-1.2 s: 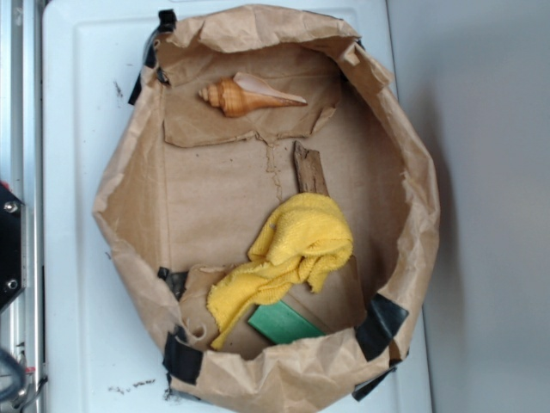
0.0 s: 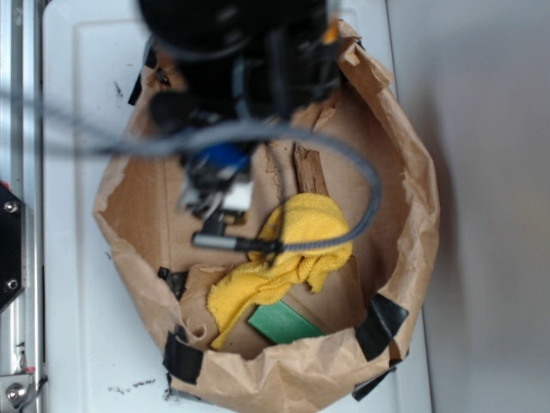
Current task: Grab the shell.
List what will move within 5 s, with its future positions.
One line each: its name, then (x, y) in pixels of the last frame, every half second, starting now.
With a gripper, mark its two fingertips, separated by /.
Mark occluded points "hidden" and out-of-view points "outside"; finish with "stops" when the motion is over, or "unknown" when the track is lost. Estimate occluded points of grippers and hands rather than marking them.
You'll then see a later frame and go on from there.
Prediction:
black robot gripper: (222, 73)/(294, 86) (235, 69)/(304, 73) (244, 105)/(307, 111) (230, 112)/(289, 120) (198, 65)/(256, 70) (223, 77)/(276, 79) (232, 94)/(282, 100) (225, 104)/(276, 114) (195, 106)/(253, 118) (214, 127)/(267, 140) (211, 107)/(267, 116)

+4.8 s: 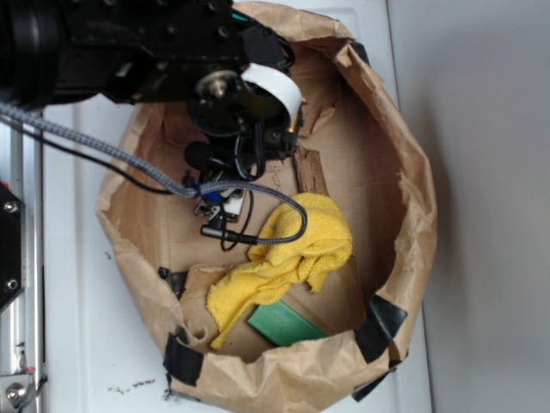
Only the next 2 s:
orange spiral shell: (246, 96) (246, 96) (246, 96) (246, 96) (232, 102)
black robot gripper: (220, 127)/(275, 139) (208, 85)/(265, 92) (241, 81)/(290, 87) (262, 95)/(308, 101) (258, 102)/(290, 107)

